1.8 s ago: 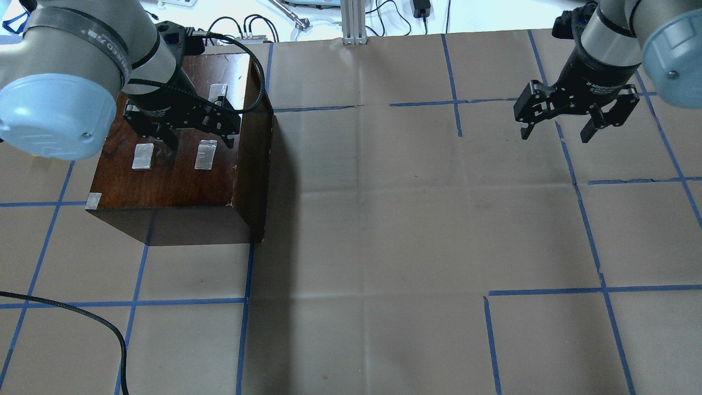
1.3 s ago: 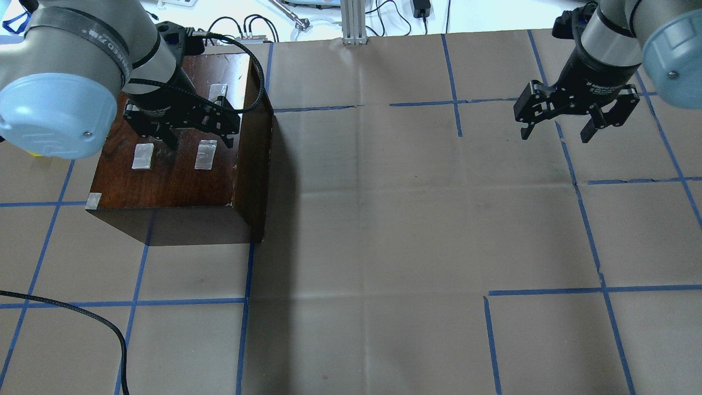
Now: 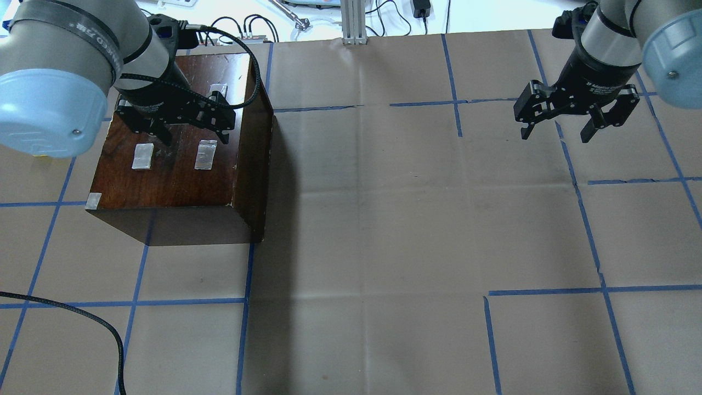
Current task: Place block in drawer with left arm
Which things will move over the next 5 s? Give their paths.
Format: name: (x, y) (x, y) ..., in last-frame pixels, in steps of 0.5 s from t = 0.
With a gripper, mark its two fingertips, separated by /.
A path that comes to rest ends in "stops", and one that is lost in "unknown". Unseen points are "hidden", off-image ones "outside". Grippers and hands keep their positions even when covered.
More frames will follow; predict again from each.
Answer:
light wooden drawer: hidden hidden hidden hidden hidden hidden hidden hidden (162, 147) (154, 148) (141, 149)
robot's left gripper: (165, 141)/(219, 139) (112, 132)/(164, 133) (30, 142)/(79, 140) (38, 147)/(76, 142) (60, 151)/(92, 143) (73, 151)/(102, 142) (79, 150)/(107, 140) (80, 153)/(108, 143) (68, 158)/(98, 150) (49, 163)/(80, 154) (34, 169)/(66, 160)

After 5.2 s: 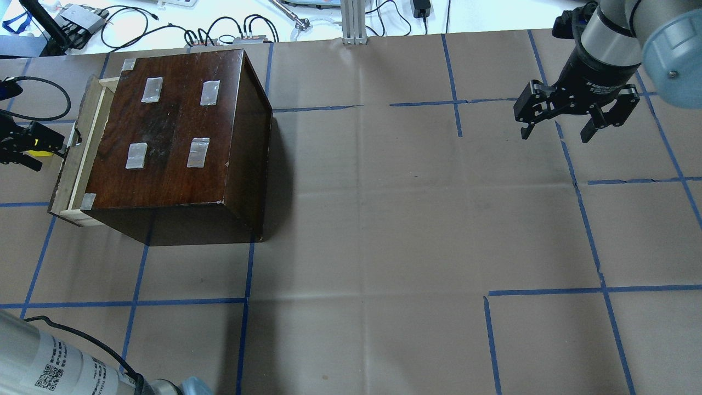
light wooden drawer: (136, 149) (124, 150) (113, 151) (107, 151) stops
robot's left gripper: (26, 171)/(59, 162) (10, 173)/(44, 165) outside/(29, 168) outside/(20, 169) outside outside outside/(21, 134) (8, 137)/(41, 135) (9, 146)/(42, 145) (10, 149)/(41, 148) (8, 146)/(28, 146)

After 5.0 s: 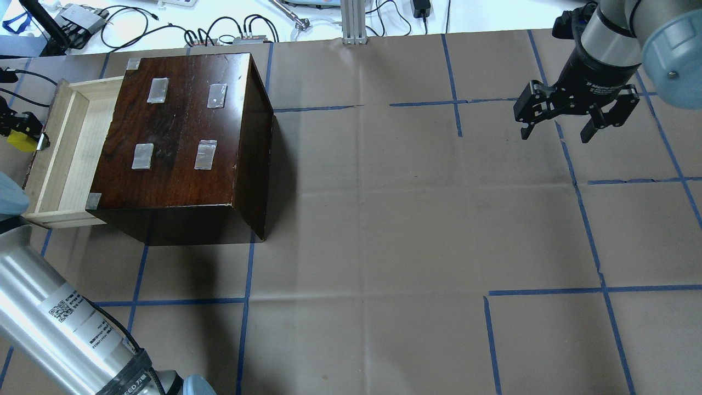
yellow block: (25, 139) hidden hidden (51, 150) (75, 161) (80, 161) stops
robot's left gripper: (5, 144)/(25, 144) outside outside/(9, 134) (46, 162)/(70, 162) (68, 170)/(90, 169) (70, 167)/(92, 166) (68, 166)/(90, 165) (58, 161)/(91, 159) (30, 145)/(73, 145) (43, 126)/(94, 126) (113, 125)/(167, 126)

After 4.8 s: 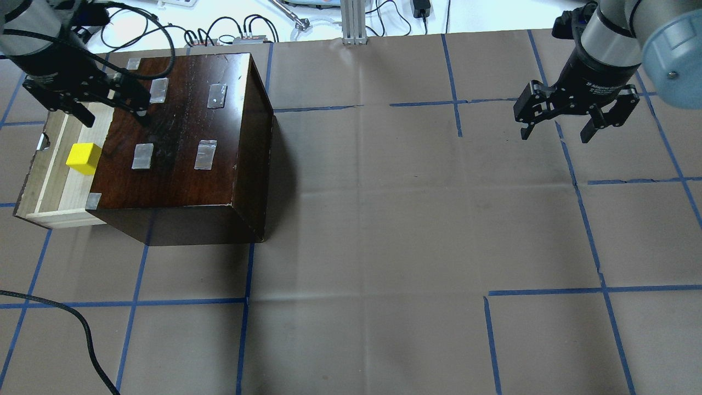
robot's left gripper: (85, 123)/(139, 123) (129, 129)/(183, 130) (167, 133)/(219, 138) (170, 133)/(222, 138) (165, 137)/(218, 144) (160, 146)/(214, 152) (161, 147)/(214, 153) (163, 147)/(216, 153) (167, 150)/(219, 155) stops

